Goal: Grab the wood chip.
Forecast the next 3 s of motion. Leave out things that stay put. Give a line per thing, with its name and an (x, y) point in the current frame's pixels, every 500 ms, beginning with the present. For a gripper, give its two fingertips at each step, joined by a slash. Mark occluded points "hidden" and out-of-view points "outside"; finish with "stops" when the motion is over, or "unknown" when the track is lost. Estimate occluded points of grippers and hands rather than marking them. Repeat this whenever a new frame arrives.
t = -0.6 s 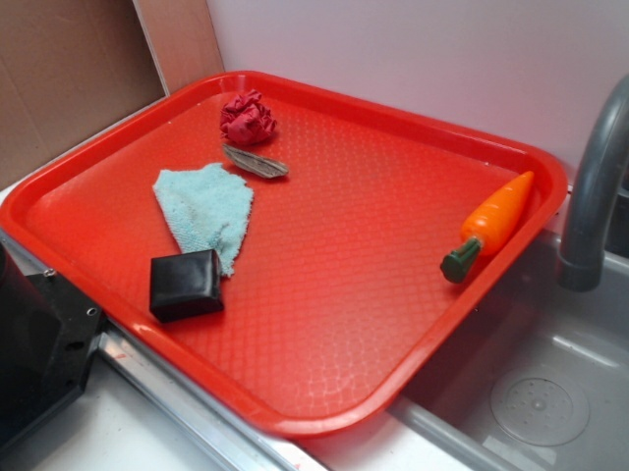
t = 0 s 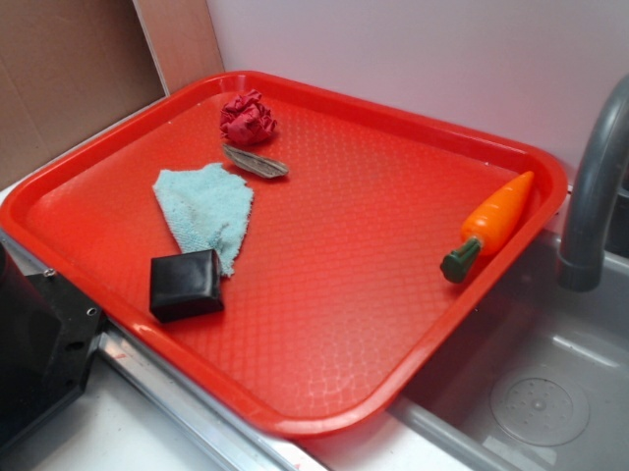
black robot gripper: outside outside (162, 120)/(245, 85) (185, 143)/(267, 114) (212, 168)/(286, 146) (223, 172)/(278, 153) (224, 173)/(276, 154)

